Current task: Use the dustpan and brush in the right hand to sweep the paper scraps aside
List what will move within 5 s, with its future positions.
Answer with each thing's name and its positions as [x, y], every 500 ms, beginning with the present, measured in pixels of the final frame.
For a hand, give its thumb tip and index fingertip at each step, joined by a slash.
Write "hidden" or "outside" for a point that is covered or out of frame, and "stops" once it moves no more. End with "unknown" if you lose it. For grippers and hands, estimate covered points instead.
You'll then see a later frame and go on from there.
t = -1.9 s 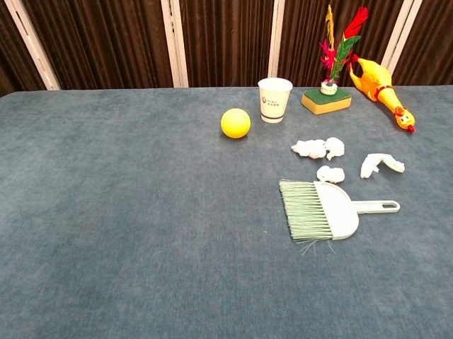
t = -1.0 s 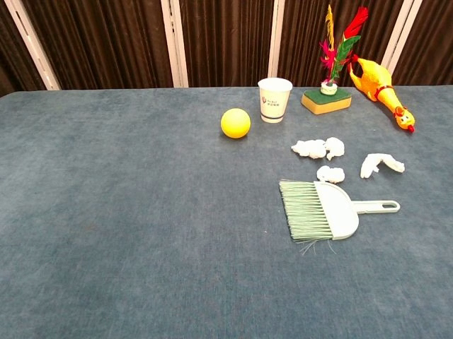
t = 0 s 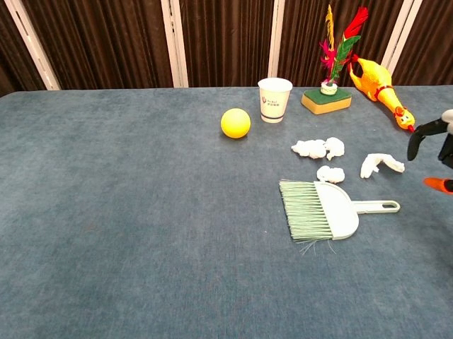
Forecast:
pale green hand brush: [331, 210] [331, 210] [331, 210] [331, 210] [333, 210] [339, 182] [335, 158] [326, 154] [328, 150] [403, 128] [431, 108]
oblong crumpled white paper: [309, 148] [309, 148] [309, 148] [309, 148] [309, 148] hidden hidden hidden hidden [350, 150] [350, 161]
small white paper wad: [331, 174] [331, 174] [331, 174] [331, 174] [331, 174] hidden hidden [331, 174] [331, 174] [371, 168] [410, 177]
right robot hand: [425, 181]/[411, 159] [397, 204]/[385, 184] [374, 214]/[365, 196] [375, 216]/[369, 200] [377, 218]/[375, 205] [387, 179]/[385, 165] [387, 147]/[384, 133] [370, 141]/[369, 129] [369, 137]/[368, 125] [452, 113]/[449, 98] outside

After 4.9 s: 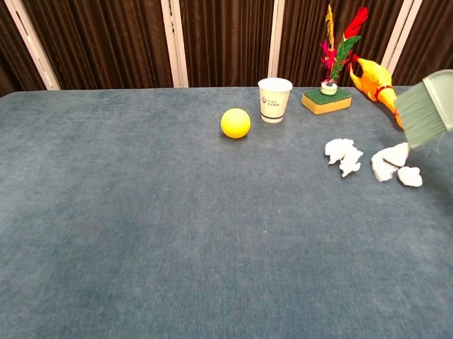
pale green hand brush: [441, 104] [389, 124] [358, 139] [411, 126] [452, 99] [426, 119] [420, 139] [452, 127] [451, 128] [395, 142] [343, 166]
oblong crumpled white paper: [350, 161] [350, 161] [355, 161] [378, 158] [386, 156] hidden [388, 155] [413, 155] [417, 156] stops
round crumpled white paper: [338, 149] hidden hidden [362, 141] [376, 136] hidden [376, 136] [376, 136] [376, 136] hidden [376, 136]
small white paper wad: [410, 177] [411, 178] [412, 179] [412, 179] [413, 179] [413, 179] [413, 179] [432, 169] [440, 175] [444, 178] [444, 178]
long bent white paper scrap: [389, 160] [389, 161] [388, 162] [389, 162] [384, 160] [384, 160] [390, 156] [417, 143] [418, 146] stops
right robot hand: outside outside [401, 116]/[397, 104] [449, 112]/[445, 98] outside [452, 107]/[452, 93] outside outside outside [415, 133]/[411, 119] [398, 147]/[391, 133]

